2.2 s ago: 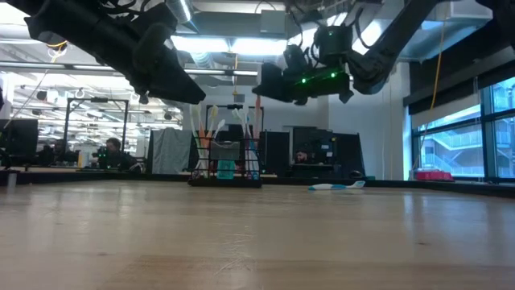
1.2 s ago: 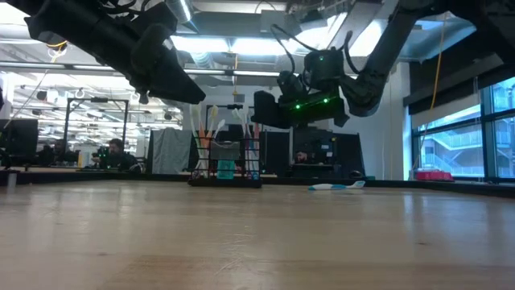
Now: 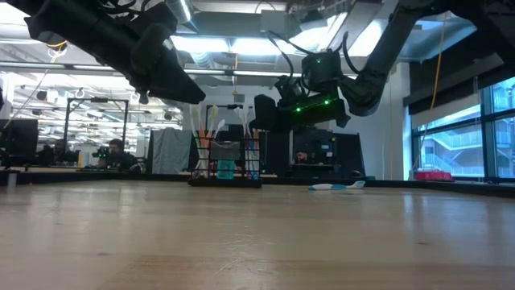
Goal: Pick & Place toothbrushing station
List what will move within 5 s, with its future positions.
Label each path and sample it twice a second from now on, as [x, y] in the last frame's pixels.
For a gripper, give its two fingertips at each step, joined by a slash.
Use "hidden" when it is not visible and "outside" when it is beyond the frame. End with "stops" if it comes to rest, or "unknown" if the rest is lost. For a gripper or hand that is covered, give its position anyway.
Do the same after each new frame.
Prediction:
robot's right gripper: [250, 125]/[251, 125] [250, 127]/[252, 127] [249, 129]/[254, 130] [248, 125]/[258, 127] [257, 115]/[267, 118] [289, 104]/[296, 105] [327, 117]/[338, 118] [336, 132]/[352, 138] [341, 159]/[356, 165] [347, 162]/[362, 167] [347, 163]/[362, 168]

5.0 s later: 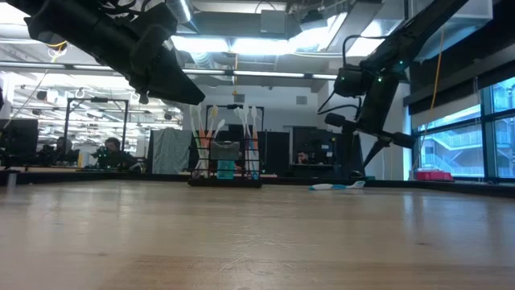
blue and white toothbrush: [336, 186] [336, 186] [336, 186] [336, 186] [349, 187] [362, 187] [365, 186] [360, 188] stops
robot's right gripper: [347, 163]/[362, 168] [337, 176]/[351, 182] [343, 184]/[358, 189] [347, 187]/[360, 191] [354, 193]/[361, 195] [358, 190]/[359, 190] [357, 189]/[357, 189] [345, 184]/[345, 184] [341, 182]/[341, 182] [339, 167]/[340, 167] [334, 167]/[347, 167]

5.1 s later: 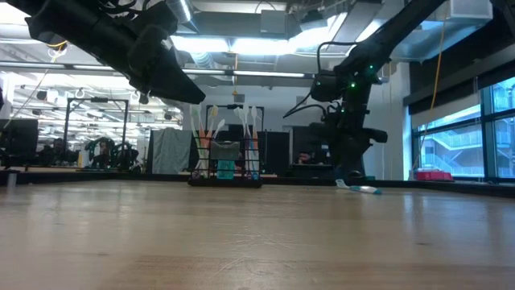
blue and white toothbrush: [359, 188] [359, 188] [359, 188] [357, 185] [355, 147] [351, 111] [329, 103] [307, 95] [288, 87] [275, 88] [266, 99]
robot's right gripper: [333, 167]/[348, 168] [335, 185]/[349, 185] [337, 192]/[345, 191] [336, 189]/[338, 189] [318, 163]/[319, 163] [323, 103]/[324, 104] [321, 104]/[322, 105] [301, 83]/[301, 84] [294, 52]/[294, 53] [280, 48]/[280, 49] [269, 61]/[270, 61]

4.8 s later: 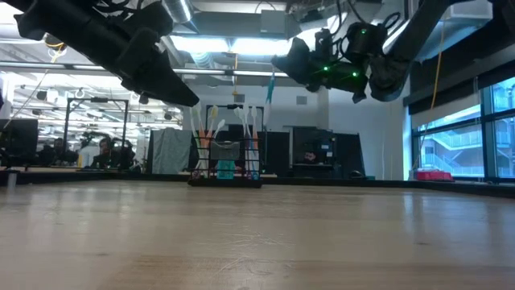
blue and white toothbrush: [270, 95] [261, 104] [254, 115] [253, 128] [252, 132] [251, 136] stops
robot's left gripper: [194, 103]/[197, 101] [192, 101]/[197, 100] [192, 101]/[197, 100] [193, 101]/[197, 100] [193, 101]/[197, 100] [193, 101]/[197, 100] [192, 101]/[197, 100] [193, 103]/[197, 102] [212, 68]/[210, 58] outside outside
robot's right gripper: [273, 60]/[273, 61] [265, 67]/[266, 68] [253, 83]/[254, 84] [249, 99]/[250, 100] [249, 106]/[251, 107] [247, 105]/[252, 108] [246, 103]/[254, 109] [251, 84]/[258, 91] [272, 40]/[268, 53] outside outside

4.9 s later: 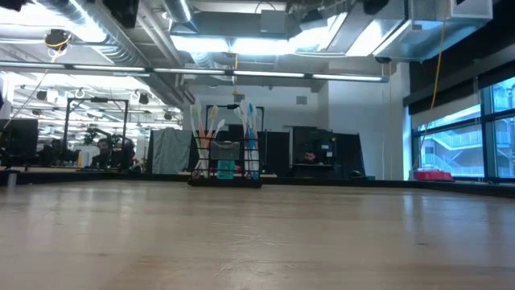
robot's left gripper: outside [138, 34]/[123, 16] [135, 52]/[121, 36] [125, 56]/[106, 39] [127, 35]/[108, 17] [141, 48]/[129, 35] [124, 19]/[104, 2] outside [107, 36]/[83, 22] [108, 50]/[84, 39] [107, 50]/[84, 34]
robot's right gripper: outside outside/[372, 1] [375, 42]/[364, 54] [380, 56]/[368, 67] [395, 46]/[382, 59] [397, 63]/[389, 74] [393, 81]/[391, 91] [394, 78]/[391, 88] [394, 84]/[391, 93] stops

